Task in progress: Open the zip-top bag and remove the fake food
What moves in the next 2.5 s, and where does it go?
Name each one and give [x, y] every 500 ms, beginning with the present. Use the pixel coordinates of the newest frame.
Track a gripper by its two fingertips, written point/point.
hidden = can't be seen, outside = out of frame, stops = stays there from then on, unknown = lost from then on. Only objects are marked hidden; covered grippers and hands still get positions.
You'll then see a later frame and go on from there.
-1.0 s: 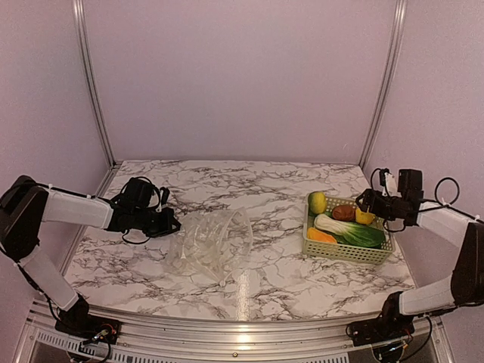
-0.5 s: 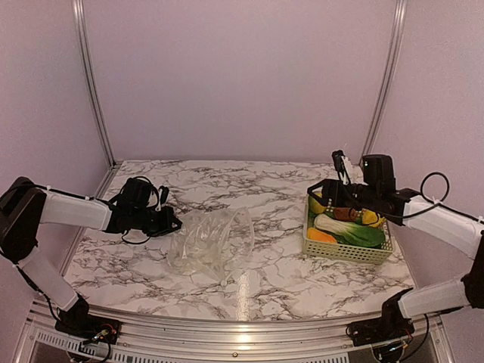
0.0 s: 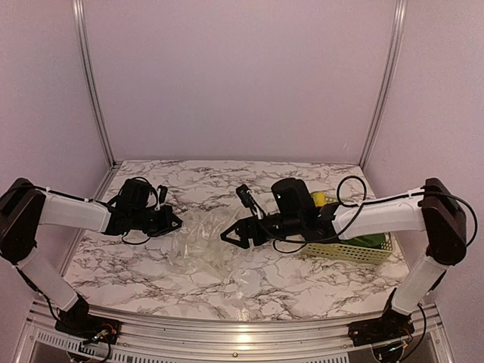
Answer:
clear plastic zip-top bag: [211, 242] [212, 238] [214, 235] stops
robot's left gripper: [182, 224]/[182, 224] [181, 224]/[181, 224] [180, 218]/[180, 218] [179, 224]/[184, 223] [163, 190]/[187, 185] [132, 168]/[158, 162]
robot's right gripper: [222, 236]/[236, 231] [230, 231]/[230, 231] [251, 230]/[251, 230] [246, 234]/[253, 232] [248, 204]/[270, 199] [291, 171]/[314, 167]

